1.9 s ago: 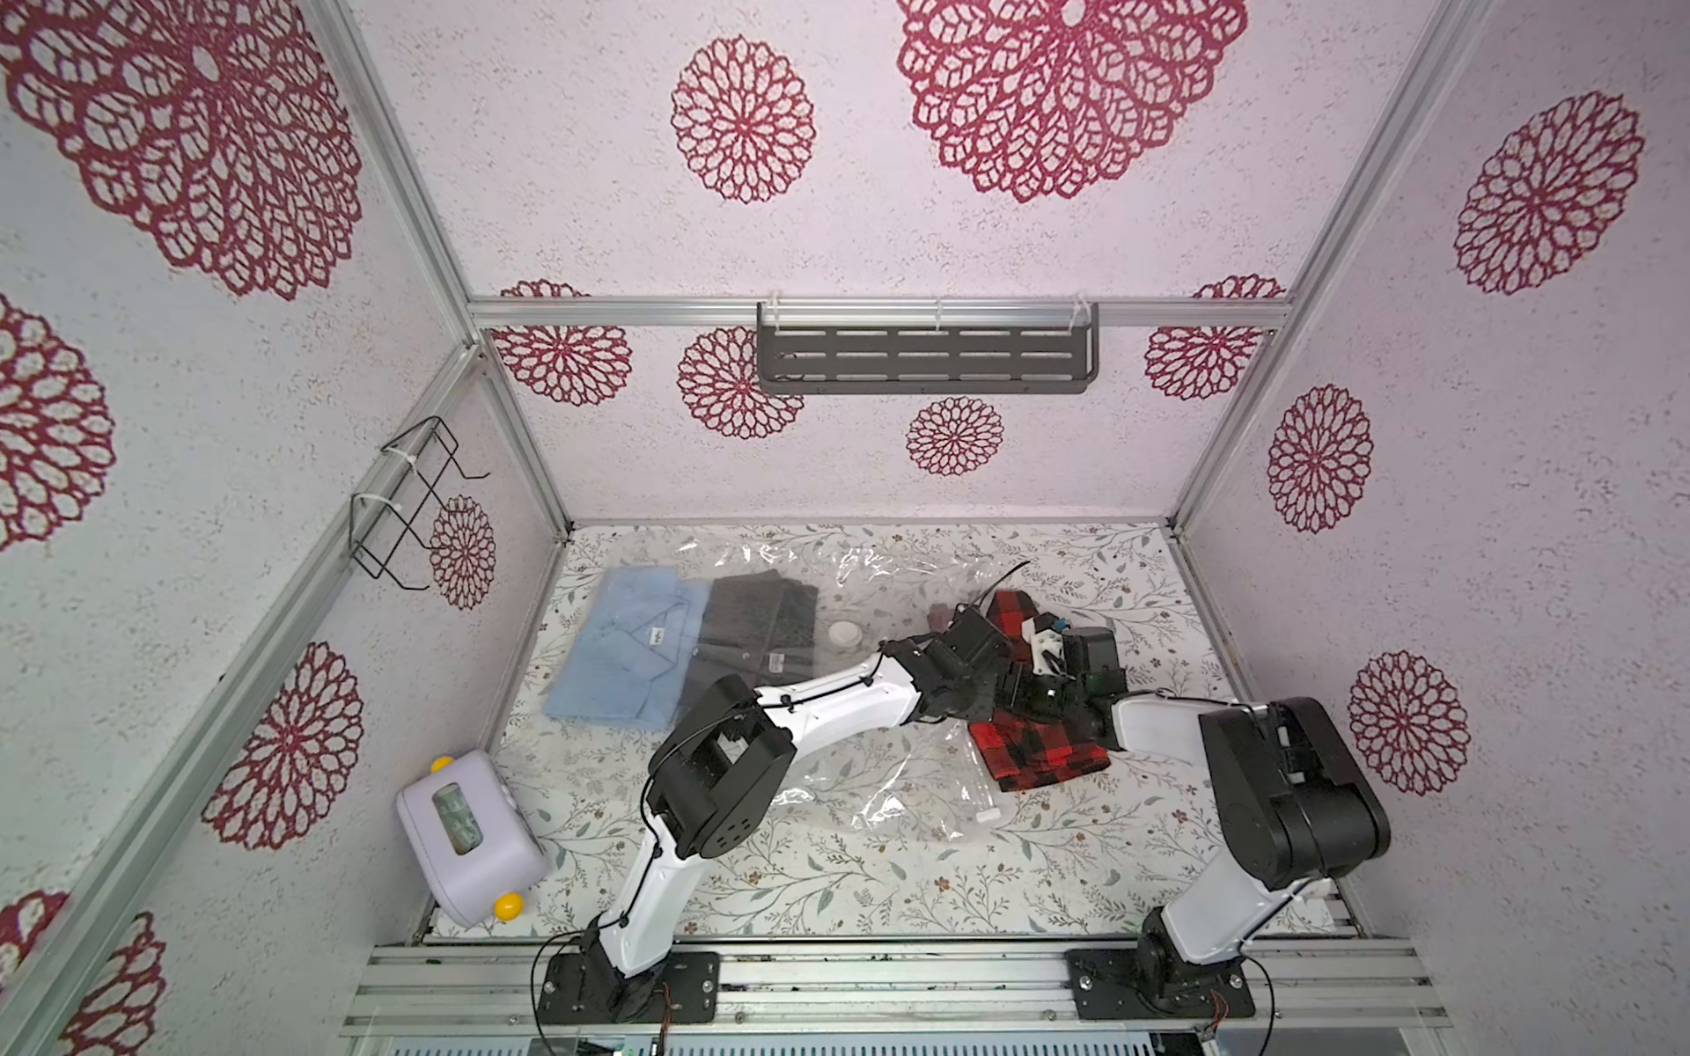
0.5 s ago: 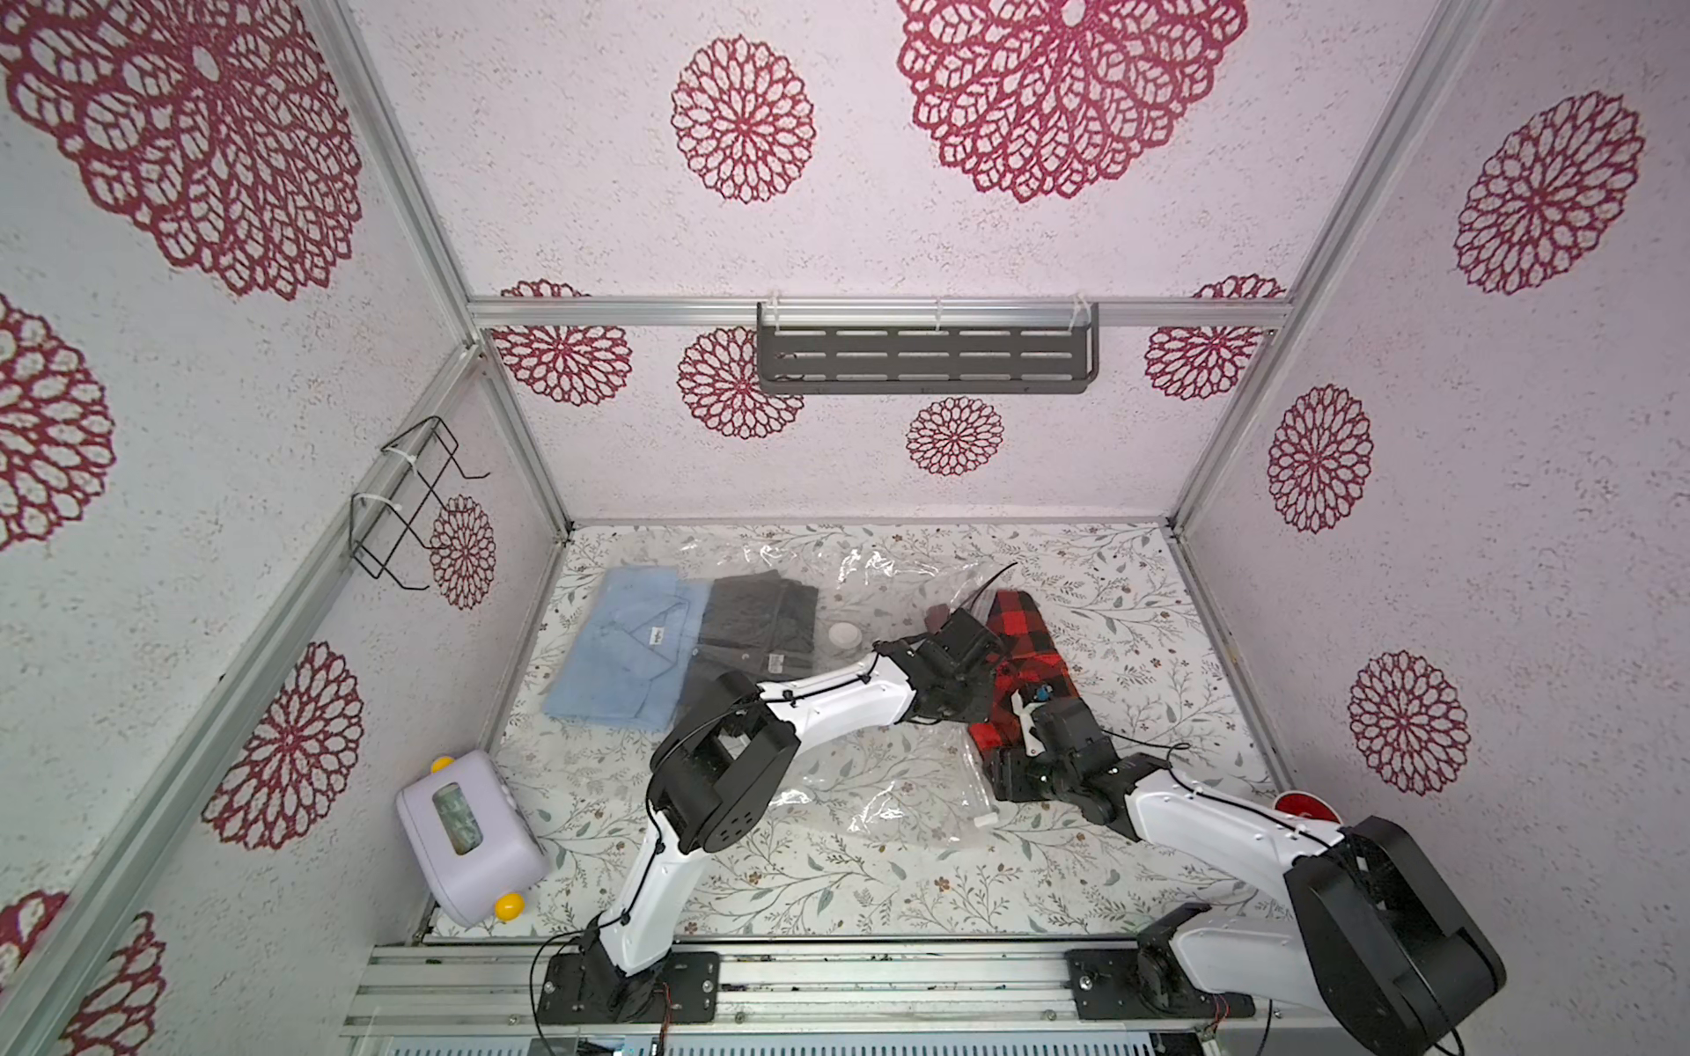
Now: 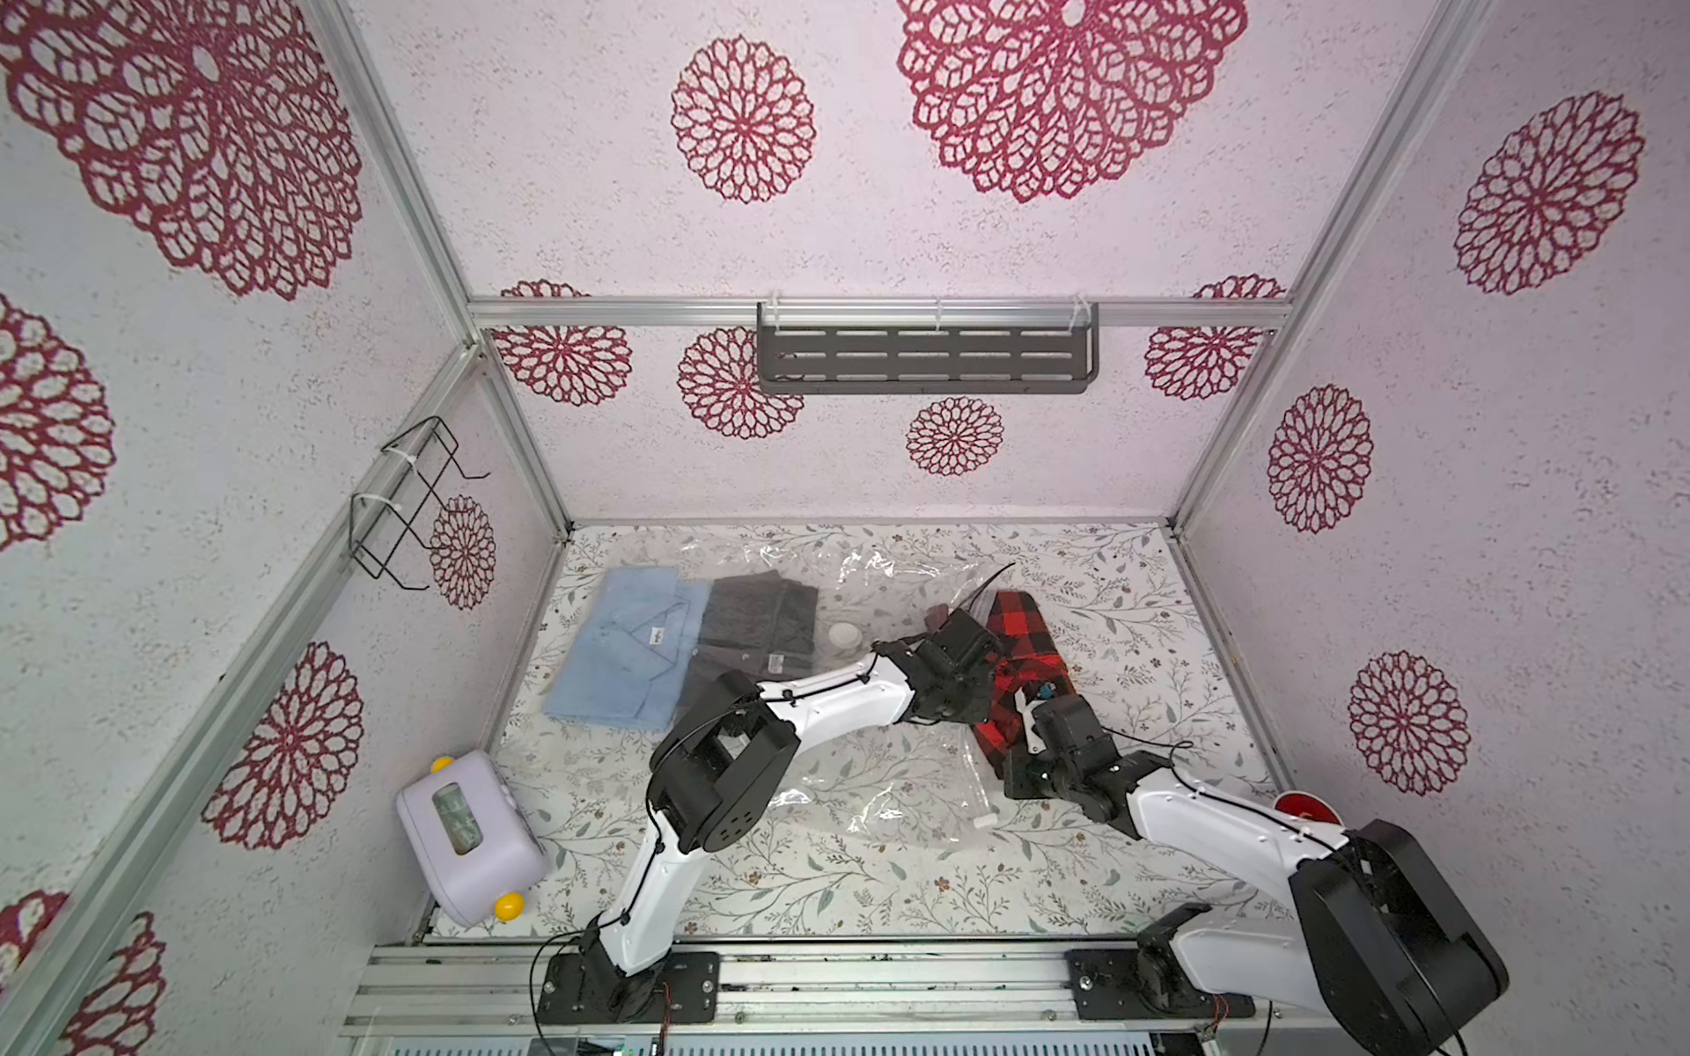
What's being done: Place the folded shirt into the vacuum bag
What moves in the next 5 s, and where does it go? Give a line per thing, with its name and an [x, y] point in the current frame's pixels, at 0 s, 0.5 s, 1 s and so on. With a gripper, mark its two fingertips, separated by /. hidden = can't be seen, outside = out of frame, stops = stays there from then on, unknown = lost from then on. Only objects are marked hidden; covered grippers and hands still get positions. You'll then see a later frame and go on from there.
red and black plaid shirt: [1022, 689] [1022, 692] [1022, 700] [1019, 705] [1019, 707] [1019, 708] [998, 713] [969, 705] [969, 705] [962, 702] [941, 689]
robot's right gripper: [1006, 766]/[1009, 766] [992, 744]/[994, 744] [967, 766]/[970, 766] [987, 717]/[1025, 725] [1062, 695]/[1097, 722] [1044, 672]/[1063, 688] [1017, 677]/[1020, 679] [990, 656]/[999, 661] [1022, 683]/[1056, 704] [1004, 754]/[1016, 761] [976, 724]/[979, 726]

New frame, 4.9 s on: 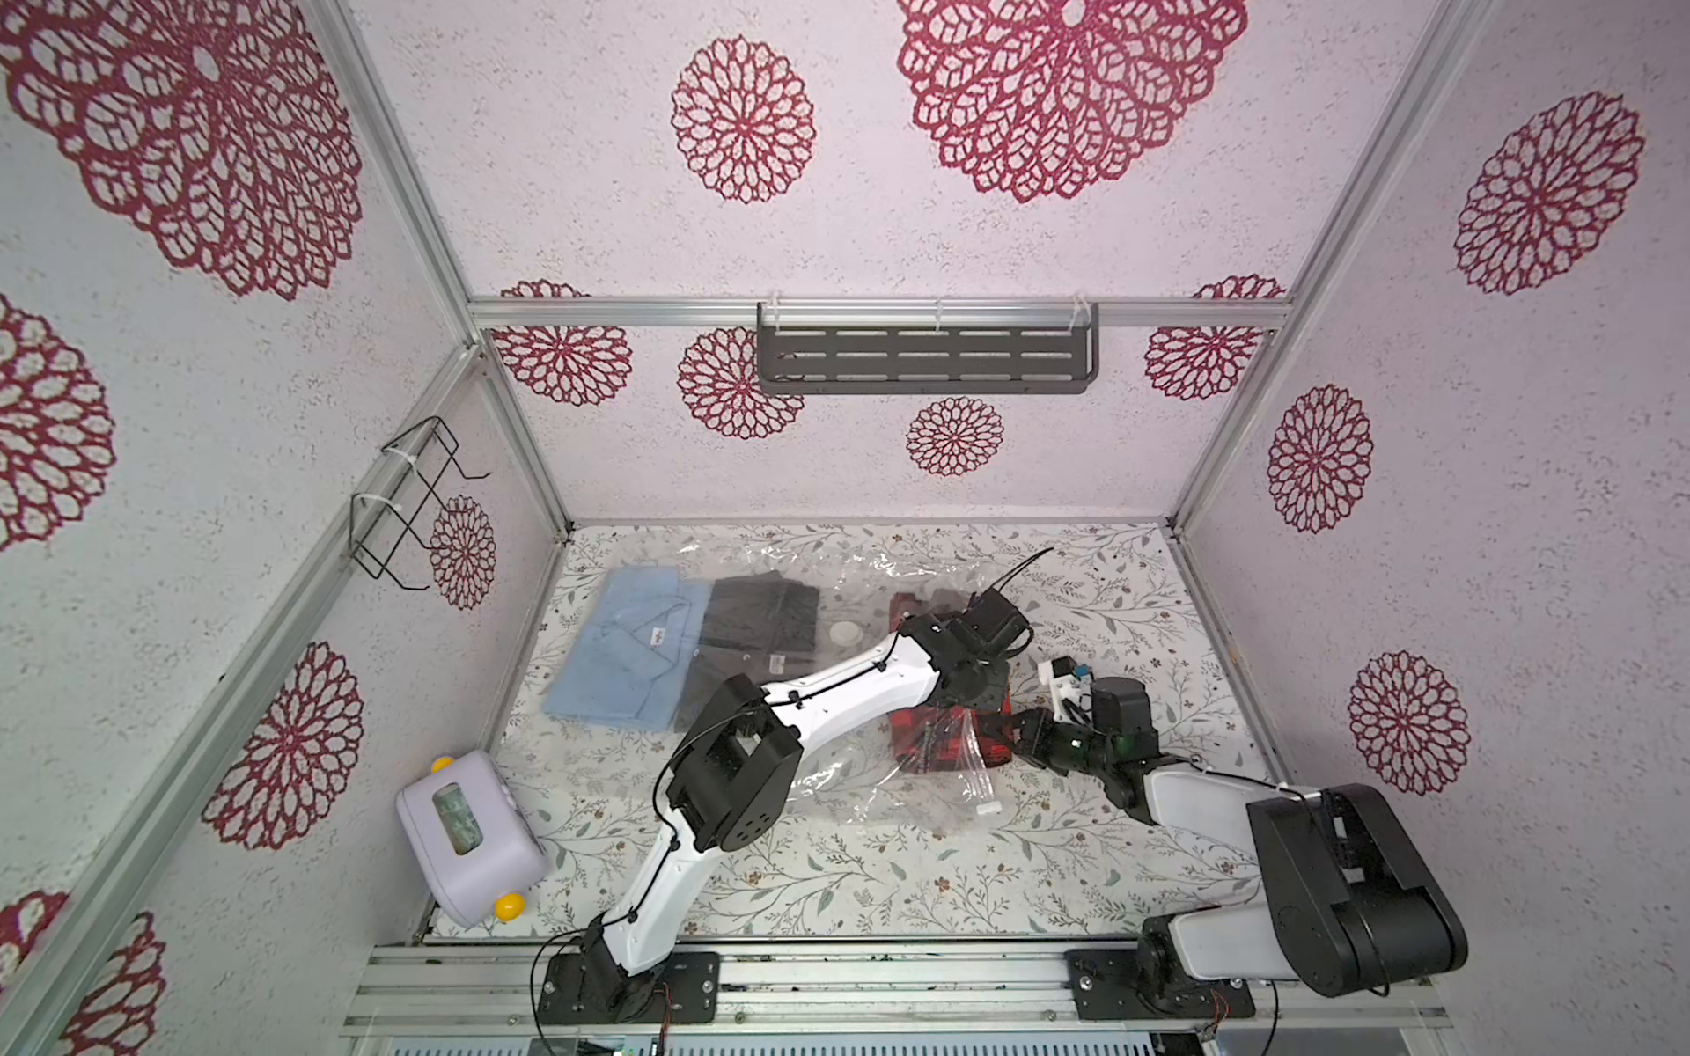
red and black plaid shirt: [945, 689] [924, 686] [926, 686] [922, 684] [899, 672] stops
robot's left gripper: [980, 692]/[981, 692] [981, 695]/[984, 695] [980, 685]/[981, 686] [980, 686]/[982, 686] [977, 682]/[980, 683] [979, 681]/[981, 682] [984, 680]/[986, 680] [987, 677]/[989, 678] [983, 668]/[1013, 675] [855, 624]/[905, 623] [825, 655]/[881, 652]
robot's right gripper: [988, 728]/[991, 730] [949, 741]/[954, 744] [975, 697]/[997, 713] [965, 686]/[972, 691] [932, 674]/[934, 675] [928, 669]/[932, 672] [944, 666]/[953, 673] [940, 661]/[947, 667] [1035, 644]/[1053, 659] [971, 634]/[990, 640] [962, 667]/[984, 678]

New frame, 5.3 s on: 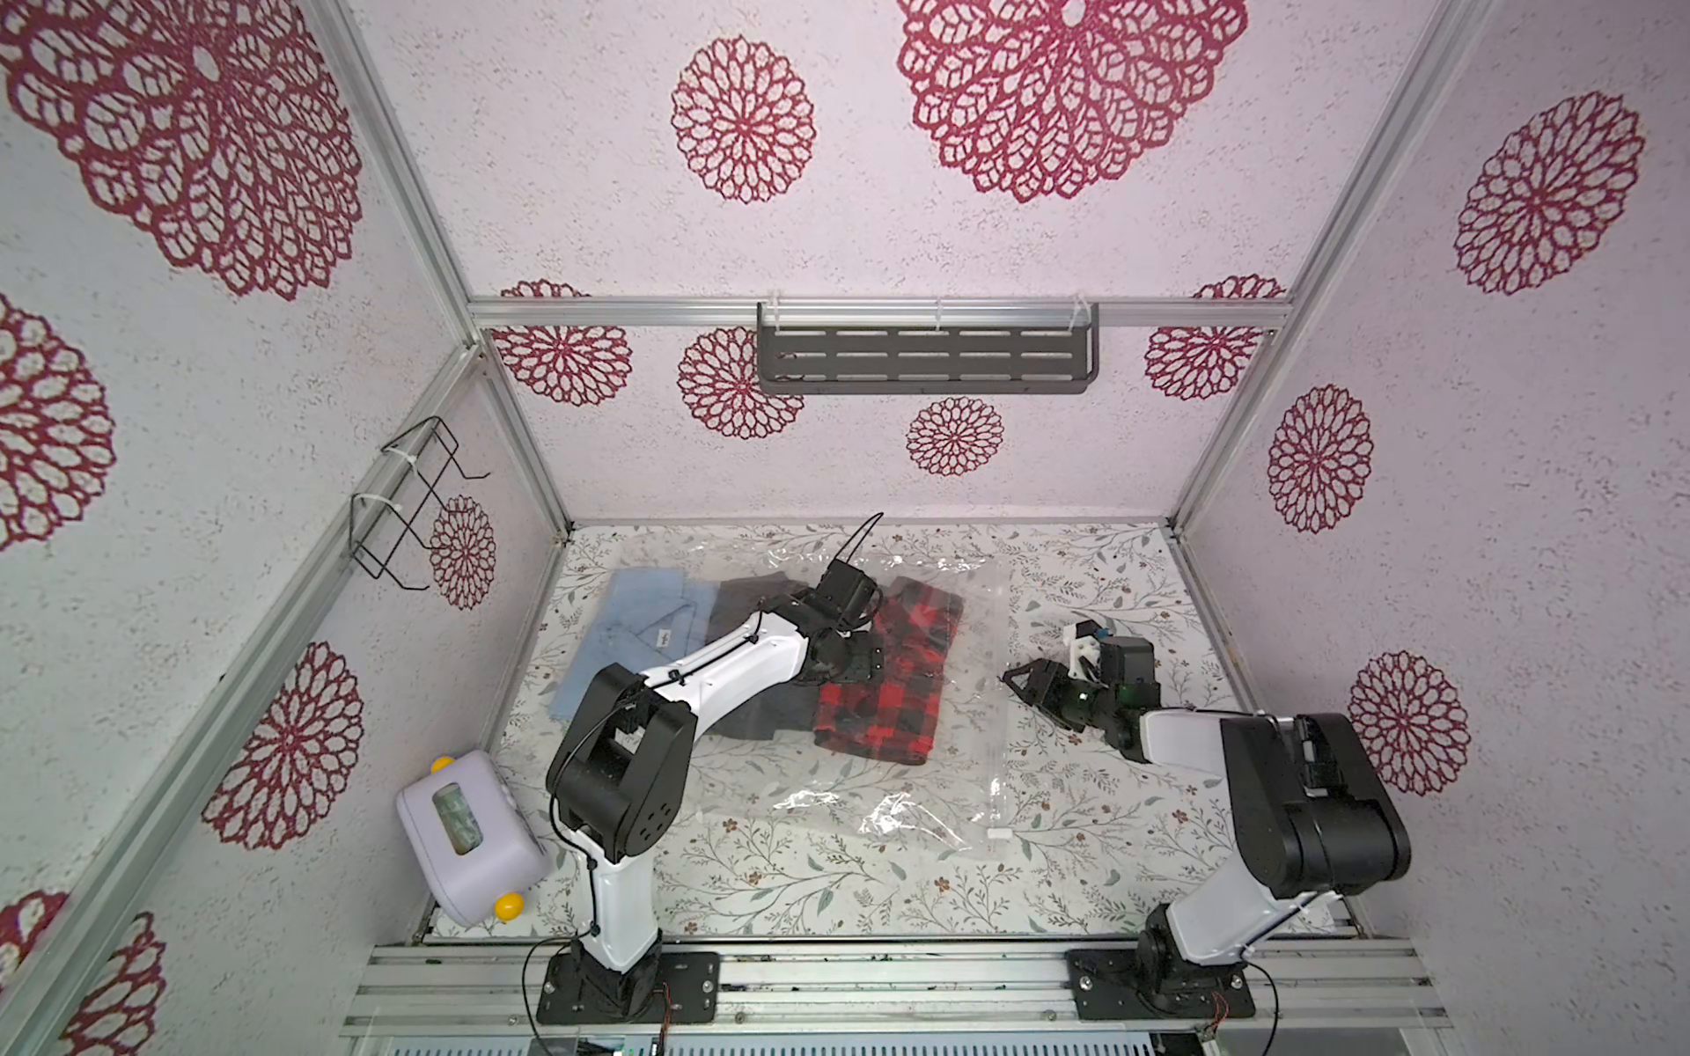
robot's left gripper: [818, 670]/[874, 668] [764, 635]/[824, 630] [698, 659]/[756, 641] [667, 663]/[722, 638] [650, 669]/[698, 636] [634, 642]/[677, 605] [732, 620]/[788, 598] [811, 623]/[871, 617] [829, 648]/[890, 656] [771, 633]/[835, 633] [739, 676]/[801, 670]
robot's right gripper: [1004, 676]/[1025, 691] [908, 640]/[928, 646] [880, 680]/[895, 688] [864, 645]/[881, 653] [811, 681]/[829, 687] [823, 668]/[845, 675] [891, 728]/[914, 736] [965, 625]/[985, 640] [975, 623]/[993, 640] [986, 555]/[1007, 567] [968, 562]/[979, 572]

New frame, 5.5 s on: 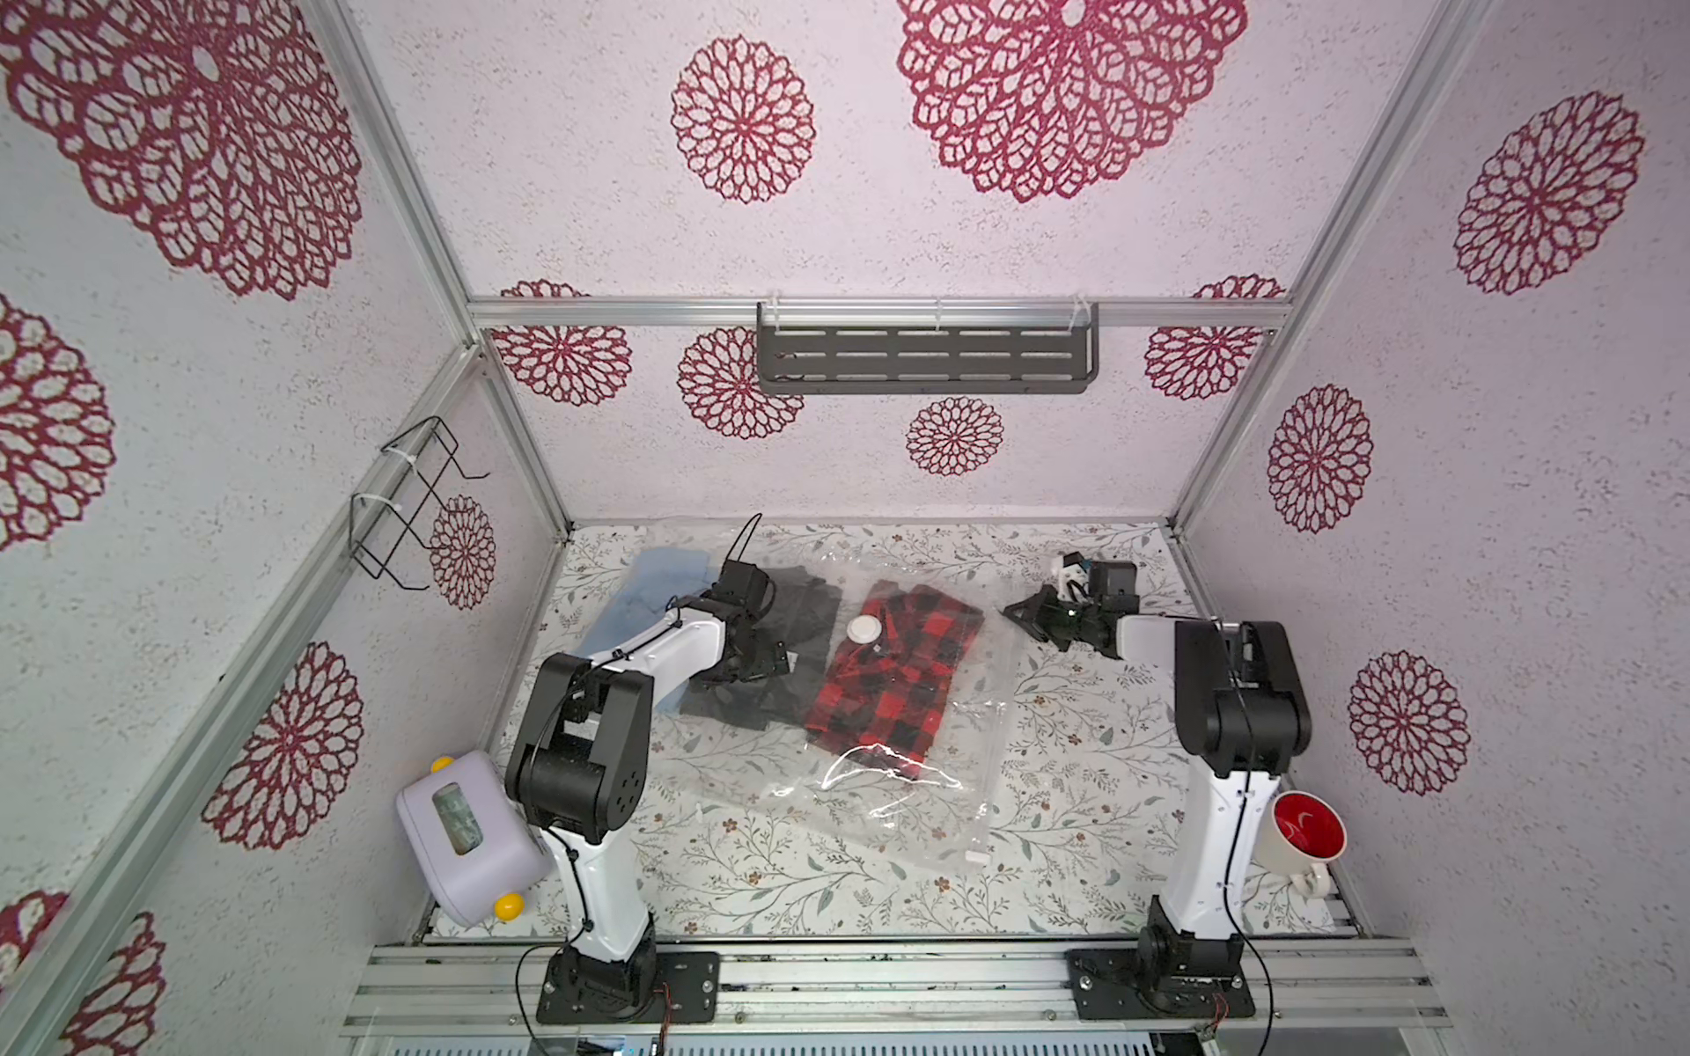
red and black plaid shirt: [895, 678] [927, 684] [937, 704] [932, 733] [929, 746] [928, 748] [927, 750] [928, 750] [929, 750] [926, 742] [924, 733]
clear plastic vacuum bag: [808, 686] [851, 677] [874, 683] [881, 701] [891, 708] [902, 708] [914, 708] [915, 708] [916, 708] [912, 700] [907, 693]
light blue folded shirt: [652, 623] [716, 589] [759, 574] [786, 571] [816, 566] [848, 559] [879, 552] stops
dark gray folded shirt: [766, 647] [813, 632] [837, 633] [845, 645] [859, 647] [878, 643] [898, 639] [898, 639] [898, 639] [896, 633] [893, 625]
robot's left gripper: [713, 679]/[773, 665] [745, 644]/[800, 629] [769, 629]/[823, 615] [694, 678]/[751, 658] [741, 624]/[792, 607] [798, 587]/[847, 573] [794, 600]/[844, 584] [758, 613]/[816, 595] [759, 653]/[813, 634] [780, 618]/[830, 600] [728, 651]/[786, 629]
robot's right gripper: [1008, 610]/[1009, 611] [1070, 651]/[1071, 652] [1068, 661]/[1069, 662] [1071, 726]/[1072, 727] [1042, 748]/[1043, 749] [1028, 789]/[1029, 790] [1040, 751]/[1079, 778] [1047, 713]/[1089, 737] [933, 717]/[962, 726] [891, 691]/[915, 704] [896, 664]/[922, 675]

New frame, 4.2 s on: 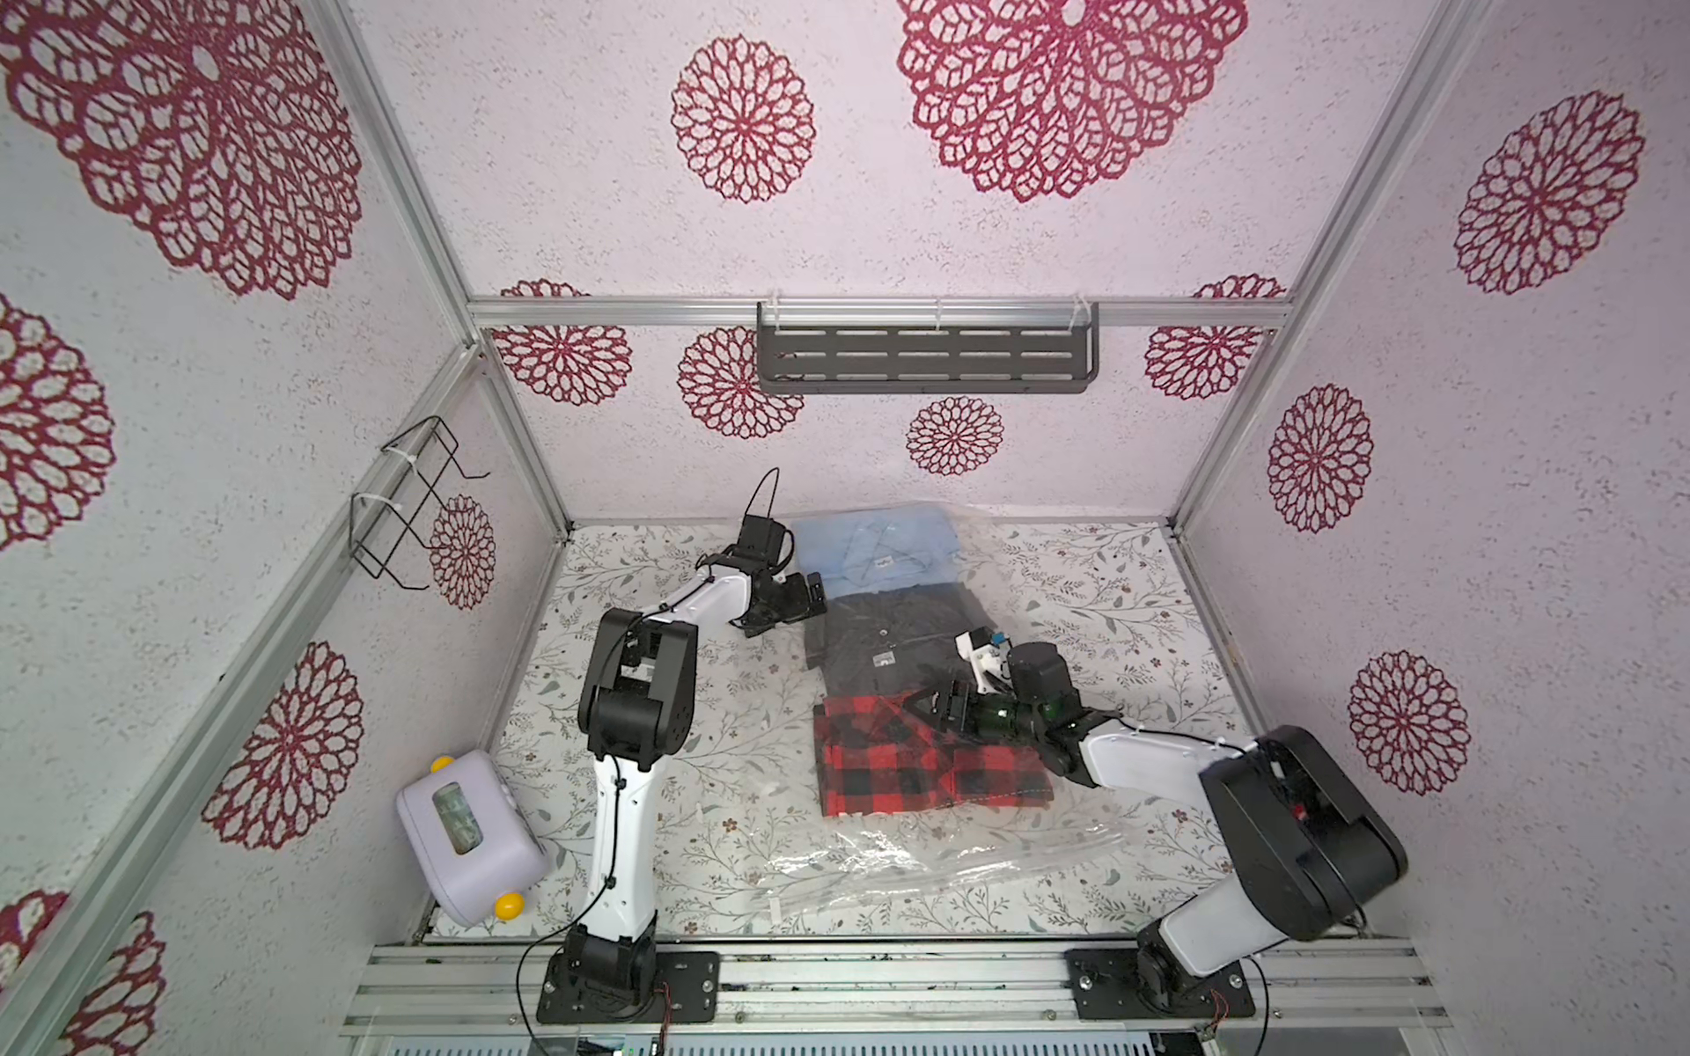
clear plastic vacuum bag: [916, 708] [910, 696] [906, 692] [906, 692] [906, 692] [906, 692] [907, 691] [911, 686] [911, 684] [908, 675] [906, 665]
robot's left gripper: [776, 625]/[827, 607] [764, 636]/[816, 618] [710, 723]/[770, 696] [703, 853]/[757, 804] [759, 845]/[801, 793] [777, 813]/[788, 798] [791, 789]/[792, 787] [800, 760]/[801, 758] [798, 758]/[798, 757] [764, 756]/[785, 717] [707, 710]/[751, 684]
robot's right gripper: [906, 703]/[931, 713] [889, 671]/[912, 685] [899, 657]/[927, 659] [908, 707]/[941, 702] [911, 706]/[943, 699] [908, 730]/[937, 715] [880, 791]/[911, 748] [849, 877]/[869, 815] [846, 836]/[859, 808] [868, 777]/[870, 775] [848, 721]/[849, 719]

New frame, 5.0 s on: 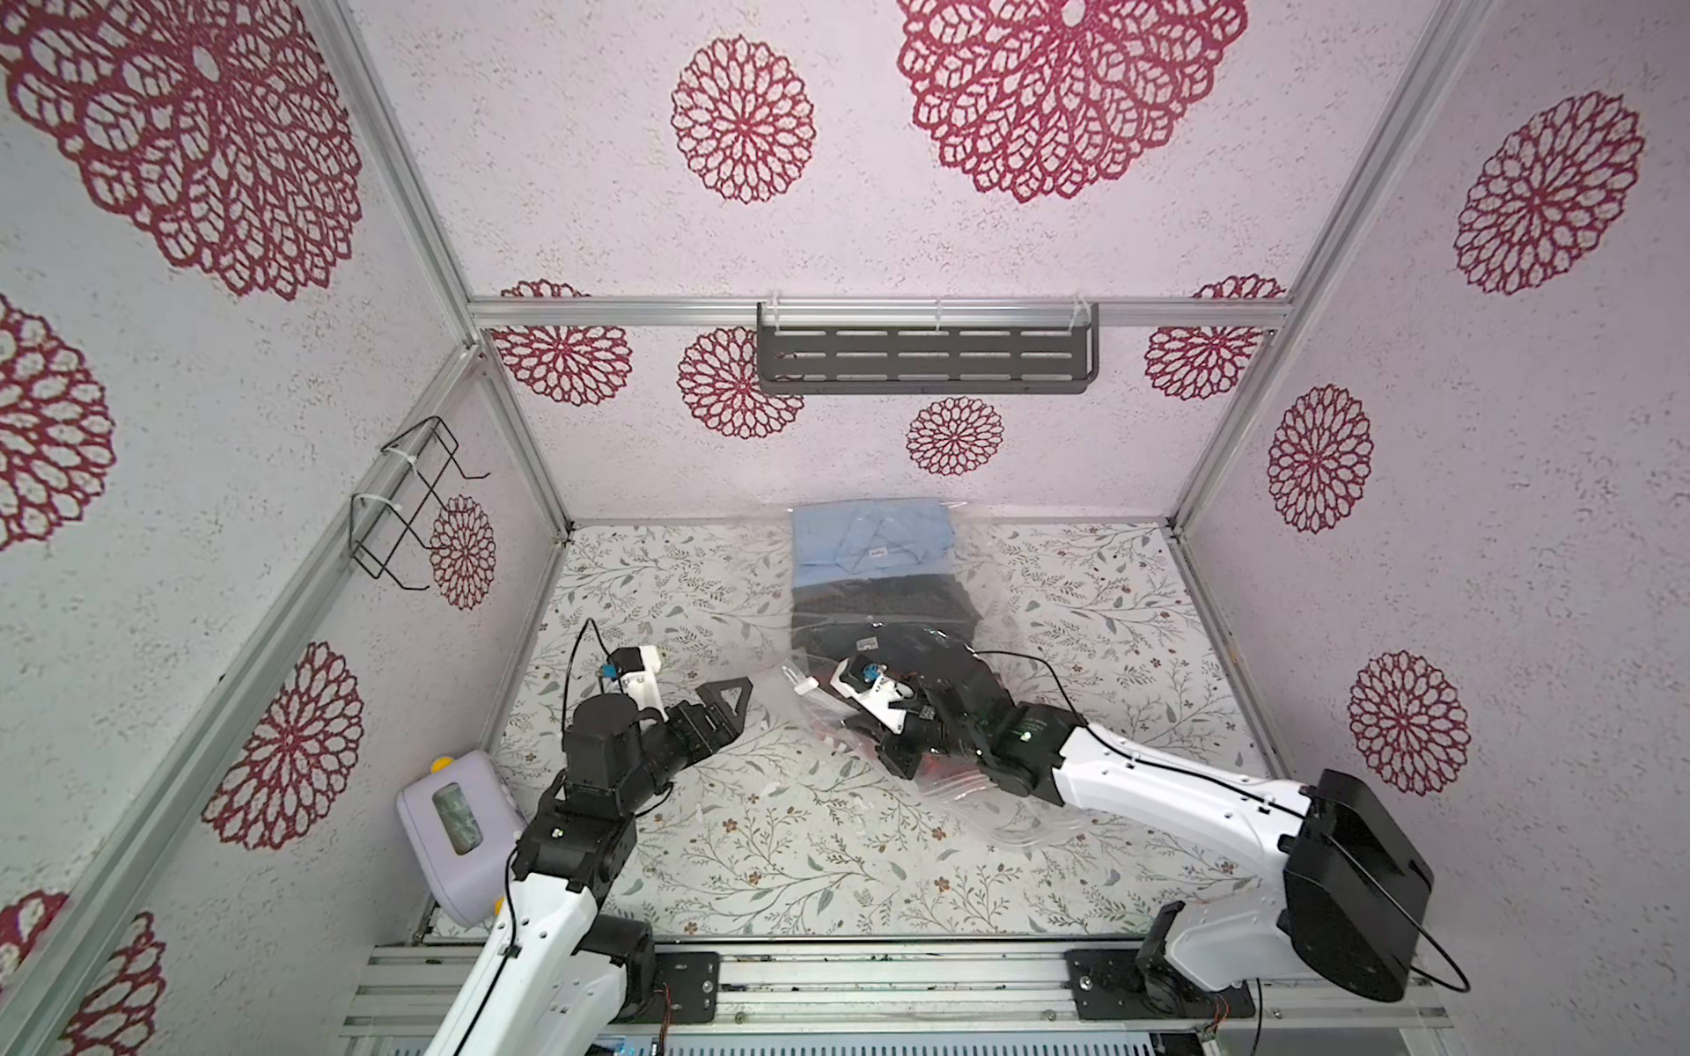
robot's left gripper: [707, 710]/[751, 684] [730, 666]/[770, 670] [754, 607]/[786, 629] [773, 627]/[791, 635] [788, 611]/[800, 619] [807, 626]/[808, 628] [802, 628]/[803, 629] [780, 632]/[781, 633] [751, 612]/[752, 612] stops
robot's right gripper: [848, 721]/[849, 719] [851, 688]/[852, 686] [856, 681]/[857, 679] [857, 675]/[858, 674] [855, 677]/[856, 675] [855, 679]/[856, 678] [855, 678]/[856, 677] [839, 673]/[849, 649] [819, 634]/[830, 607] [768, 638]/[775, 620] [766, 640]/[770, 621]

